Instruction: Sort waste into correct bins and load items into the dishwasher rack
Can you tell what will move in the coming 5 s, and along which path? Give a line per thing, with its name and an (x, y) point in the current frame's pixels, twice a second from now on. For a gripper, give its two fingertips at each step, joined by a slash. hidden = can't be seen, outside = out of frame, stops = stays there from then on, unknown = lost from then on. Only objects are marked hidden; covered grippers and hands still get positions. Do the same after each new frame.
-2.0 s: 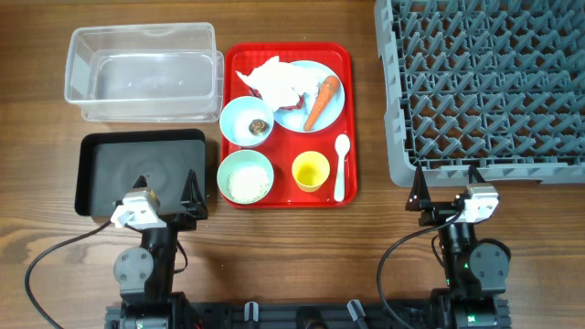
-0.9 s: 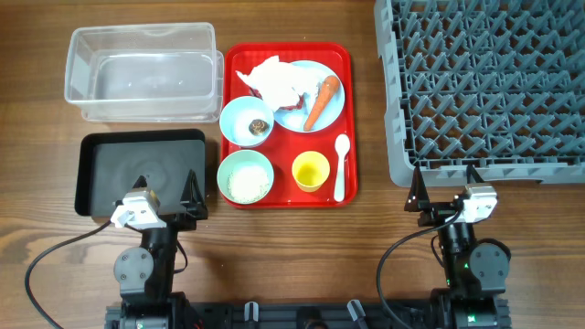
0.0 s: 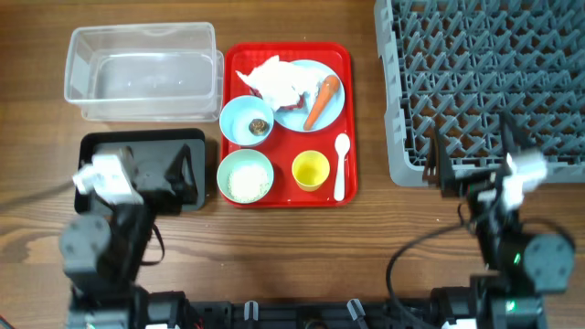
light blue bowl: (247, 121) (247, 121) (248, 120) (248, 120) (245, 124) (238, 106) (163, 168) (133, 167) (135, 150) (238, 102) (246, 124)
brown food scrap: (258, 127) (258, 127) hidden hidden hidden hidden (159, 169) hidden (108, 207) (97, 203) (97, 203)
robot's left gripper: (133, 150)/(186, 149) (161, 96)/(211, 91) (237, 116)/(271, 116) (264, 121)/(287, 124) (271, 128)/(273, 128) (266, 101)/(266, 101) (185, 145)/(185, 145) (132, 157)/(132, 157) (127, 143)/(127, 143) (265, 109)/(265, 109) (258, 127)/(282, 133)
robot's right gripper: (442, 120)/(507, 111) (406, 58)/(460, 47) (392, 72)/(438, 65) (390, 77)/(432, 71) (390, 76)/(432, 71) (390, 76)/(432, 71) (390, 78)/(431, 73) (390, 81)/(431, 76) (389, 86)/(430, 81) (385, 90)/(424, 87) (383, 93)/(421, 91)

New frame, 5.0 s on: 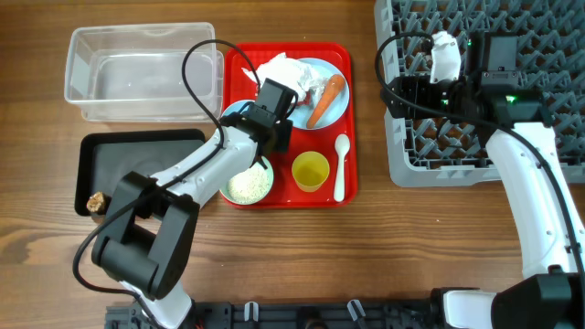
green bowl: (245, 177) (243, 180) (241, 183) (233, 181) (202, 165) (171, 149) (148, 144) (153, 149) (194, 155) (233, 175) (245, 180)
white rice: (247, 183) (245, 186) (244, 189) (235, 190) (202, 184) (168, 177) (151, 177) stops
robot's left gripper: (258, 127)/(282, 133) (255, 166)/(282, 166) (265, 192)/(275, 191) (271, 181)/(271, 181) (183, 152)/(183, 152) (151, 145)/(151, 145) (148, 131)/(148, 131) (123, 135)/(123, 135) (244, 160)/(244, 160) (267, 182)/(267, 182) (265, 140)/(296, 148)

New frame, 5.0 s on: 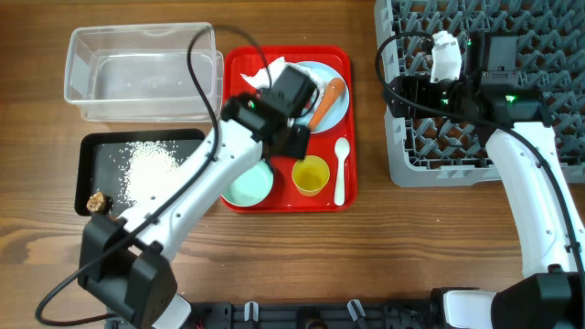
crumpled white napkin: (284, 84) (287, 86) (300, 80) (309, 79) (303, 81) (247, 86) (190, 90) (155, 92) stops
red wrapper: hidden hidden (304, 99) (307, 99) (300, 105) (301, 107) (303, 109) hidden (305, 117) stops
carrot: (326, 103) (326, 103) (335, 107) (337, 111) stops
light blue plate: (311, 97) (311, 97) (319, 101) stops
robot's left gripper: (265, 140)/(296, 148) (263, 72)/(301, 81) (282, 95)/(294, 99) (287, 87)/(287, 87) (282, 85)/(282, 85) (151, 63)/(185, 53) (296, 59)/(331, 80) (308, 88)/(329, 101) (316, 86)/(316, 86) (138, 72)/(165, 61) (255, 76)/(289, 92)
robot's right gripper: (384, 93)/(423, 90) (419, 83)/(457, 90) (418, 84)/(457, 91) (418, 84)/(457, 91) (418, 85)/(456, 92) stops

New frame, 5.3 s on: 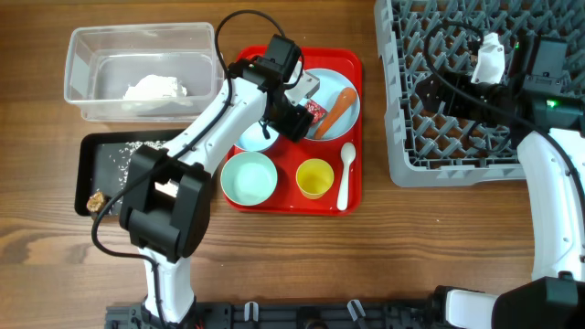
red wrapper: (307, 115) hidden hidden hidden (175, 69) stops
carrot: (335, 112) (335, 112) (335, 112) (335, 112) (335, 112) (333, 111) (300, 87) (155, 171) (170, 178) stops
robot's left gripper: (282, 117)/(306, 133) (294, 129)/(301, 135) (260, 76)/(260, 76) (146, 67)/(188, 60) (313, 80)/(348, 99) (332, 103)/(342, 110) (308, 65)/(313, 67) (152, 158)/(159, 155) (163, 179)/(167, 174) (157, 180)/(179, 156) (168, 116)/(214, 101)
robot's right gripper: (417, 89)/(456, 96) (417, 90)/(455, 97) (417, 89)/(456, 96) (417, 89)/(456, 96) (418, 87)/(456, 94) (418, 88)/(456, 95) (418, 89)/(456, 96) (417, 89)/(457, 96) (417, 89)/(457, 96) (416, 86)/(455, 93) (333, 97)/(364, 97)

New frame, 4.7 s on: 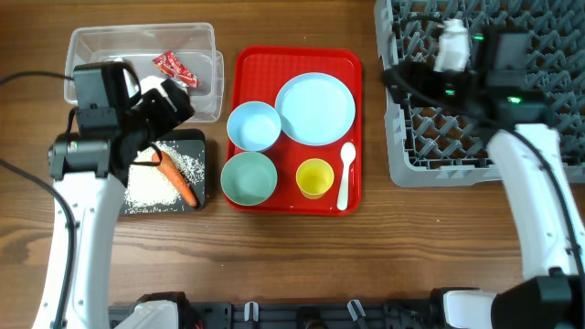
light blue plate: (315, 109) (315, 109) (319, 96) (327, 62) (505, 24) (553, 27) (545, 37) (542, 44) stops
robot's left gripper: (146, 125)/(185, 99) (153, 117)/(200, 99) (152, 122)/(199, 104) stops
robot's right gripper: (384, 76)/(420, 77) (333, 108)/(363, 109) (341, 114)/(353, 114) (352, 83)/(353, 83) outside outside (580, 22)/(580, 22) outside (364, 59)/(407, 58) (338, 123)/(383, 120) (343, 142)/(370, 140)

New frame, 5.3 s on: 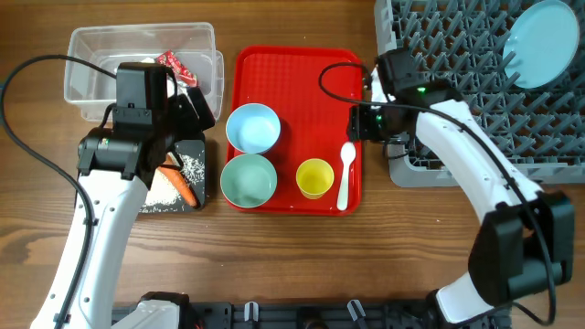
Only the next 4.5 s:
yellow cup: (314, 178) (314, 178) (300, 130) (288, 83) (301, 89) (330, 70) (426, 71) (439, 125) (428, 149) (429, 150)
robot's left gripper: (156, 122)/(202, 104) (285, 146)/(321, 151) (303, 164)/(303, 164) (272, 84)/(272, 84) (288, 90)/(288, 90) (287, 88)/(292, 91) (251, 69)/(282, 68) stops
robot's right gripper: (351, 131)/(381, 132) (385, 110)/(415, 117) (378, 110)/(407, 116) (323, 90)/(328, 64) (293, 104)/(291, 83) (322, 84)/(323, 66) (420, 77)/(450, 82) (438, 136)/(470, 139) (420, 133)/(466, 140) (385, 99)/(431, 99)

